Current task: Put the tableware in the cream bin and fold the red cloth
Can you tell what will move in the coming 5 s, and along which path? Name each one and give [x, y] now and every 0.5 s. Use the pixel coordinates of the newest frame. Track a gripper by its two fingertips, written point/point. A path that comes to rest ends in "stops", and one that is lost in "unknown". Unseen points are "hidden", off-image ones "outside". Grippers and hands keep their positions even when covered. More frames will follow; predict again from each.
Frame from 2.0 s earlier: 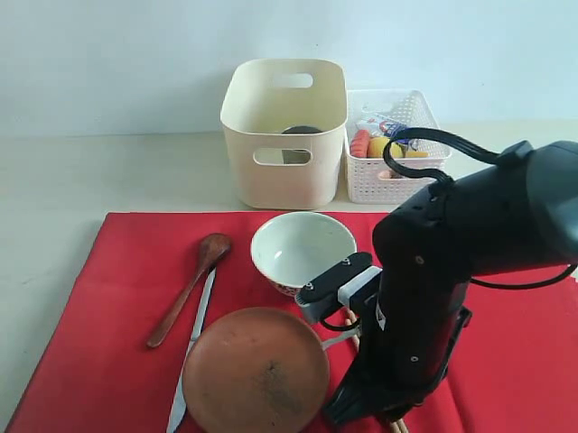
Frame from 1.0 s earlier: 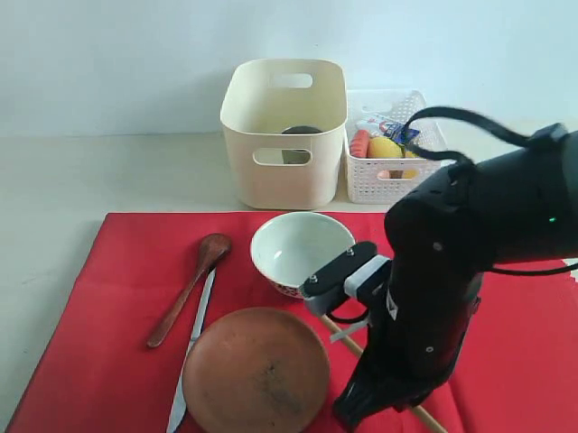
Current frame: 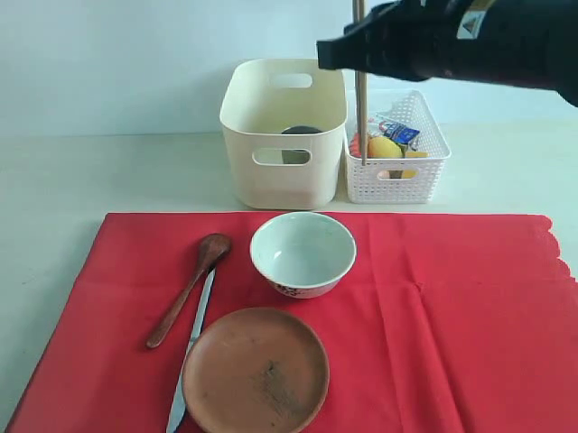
wooden chopstick: [359, 47] [306, 10] [280, 50] [266, 95] [274, 105] stops
wooden chopstick: [363, 47] [309, 10] [285, 50] [275, 92] [287, 100] stops
robot's right gripper: [346, 33]/[352, 32] outside [295, 36]/[300, 34] [279, 76]/[304, 68] [325, 37]/[357, 27] [445, 13]/[446, 12] [561, 51]/[562, 51] outside outside outside outside

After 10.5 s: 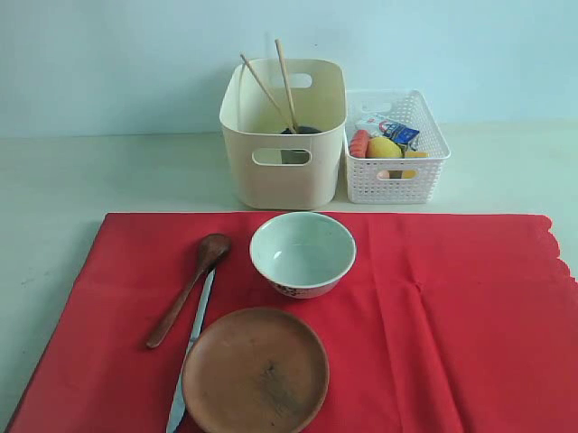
robot's left gripper: outside outside outside outside outside outside outside [85, 210]/[130, 220] [170, 192]/[208, 202] [259, 198]/[294, 213] [256, 220]/[291, 234]

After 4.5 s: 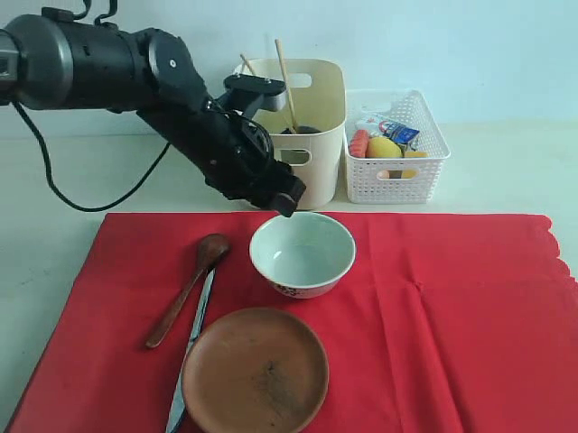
wooden chopstick: [290, 100] [290, 100] [290, 100] [290, 100] [290, 100] [290, 100] [289, 100] [286, 100] [283, 100] [275, 103] [275, 103]
white ceramic bowl: [303, 254] [303, 254] [303, 254] [305, 260] [317, 200] [304, 101] [259, 44] [264, 77] [268, 111] stops
robot's left gripper: [259, 198]/[294, 213] [256, 220]/[291, 234] [254, 247]/[287, 262] [274, 247]/[278, 249] [286, 194]/[289, 195] [269, 74]/[274, 75] [219, 39]/[223, 39] [245, 80]/[248, 81] [231, 90]/[263, 101] [218, 31]/[260, 44] [189, 101]/[228, 110]

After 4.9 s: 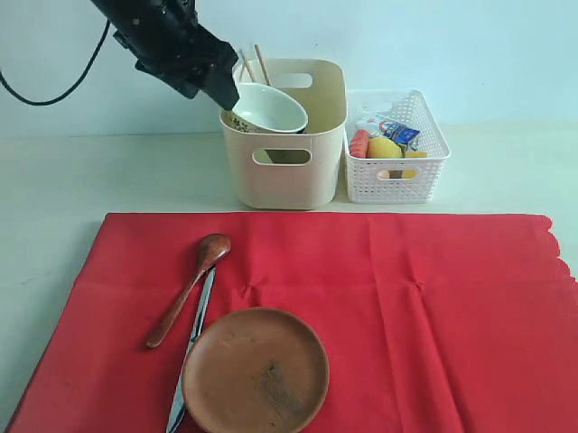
dark wooden spoon: [190, 288] [190, 288] [190, 288] [190, 288] [190, 288] [182, 288] [179, 274] [185, 201] [209, 99] [241, 21] [304, 35]
robot's left gripper: [196, 94]/[234, 105] [184, 137]/[224, 149] [163, 207]/[203, 223] [153, 262]/[191, 281] [161, 262]/[197, 290] [171, 286]/[193, 302] [178, 284]/[185, 289] [182, 210]/[189, 214] [212, 91]/[221, 96] [242, 5]/[252, 8] [313, 22]/[321, 25]

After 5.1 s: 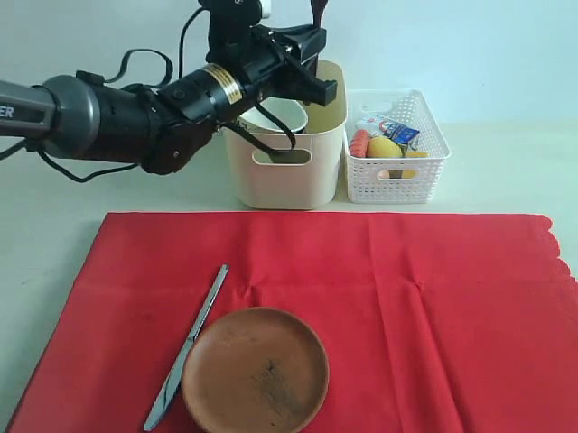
dark wooden spoon: [317, 38] [326, 65] hidden hidden hidden hidden hidden hidden hidden hidden hidden
silver table knife: [186, 348] [186, 348] [186, 348] [186, 348] [186, 348] [186, 348] [186, 348] [186, 348] [186, 348] [186, 348] [164, 342]
robot's left gripper: [317, 35]/[325, 38] [325, 75]/[334, 79] [313, 62]/[356, 80] [269, 66]/[315, 85] [226, 126]/[270, 156] [171, 197]/[214, 229] [141, 237]/[186, 258] [189, 229]/[227, 234] [193, 268]/[229, 273] [189, 265]/[231, 287] [201, 294]/[211, 299]

